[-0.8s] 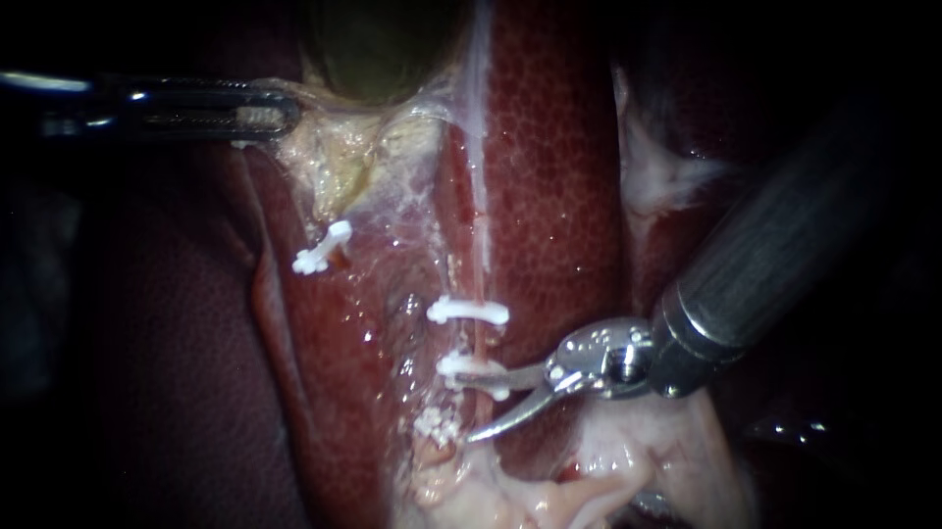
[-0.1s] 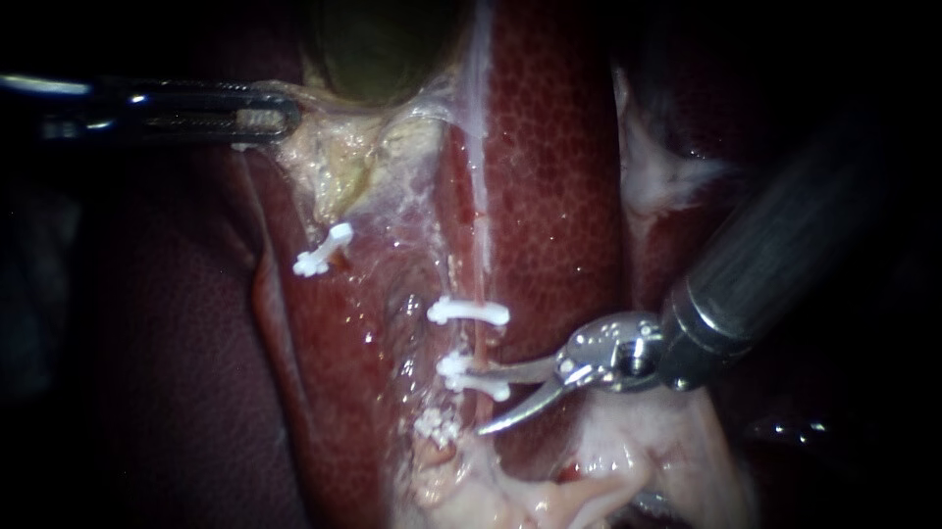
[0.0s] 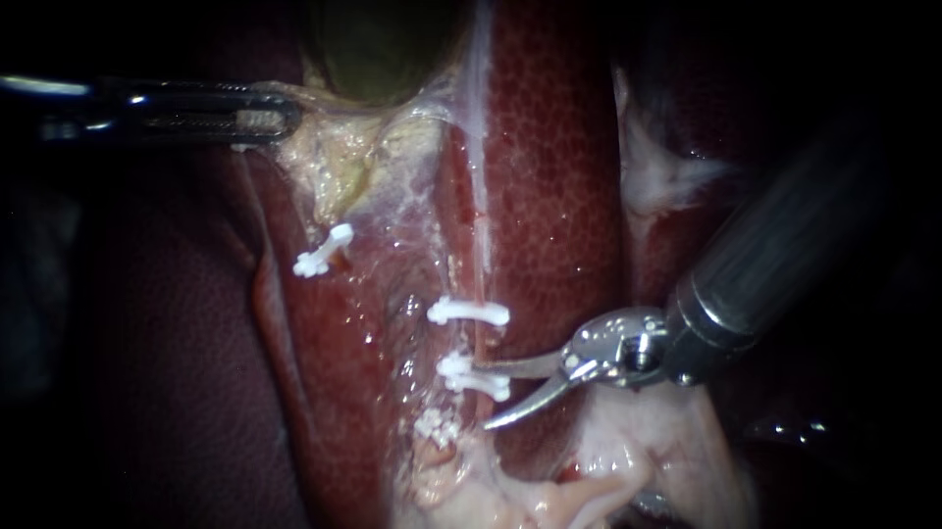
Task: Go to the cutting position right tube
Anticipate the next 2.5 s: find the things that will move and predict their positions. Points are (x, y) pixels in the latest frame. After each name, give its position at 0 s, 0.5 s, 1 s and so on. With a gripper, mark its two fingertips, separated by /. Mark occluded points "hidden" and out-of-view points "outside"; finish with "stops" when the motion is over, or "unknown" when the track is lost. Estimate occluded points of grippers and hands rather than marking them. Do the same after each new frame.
white surgical clip: (468, 310) (468, 310) (468, 311) (466, 313) (458, 314) (449, 317)
right gripper: (473, 366)/(484, 426) (487, 345)/(495, 404) (481, 327)/(489, 386) (456, 329)/(465, 387) (427, 336)/(434, 389) (406, 342)/(414, 397)

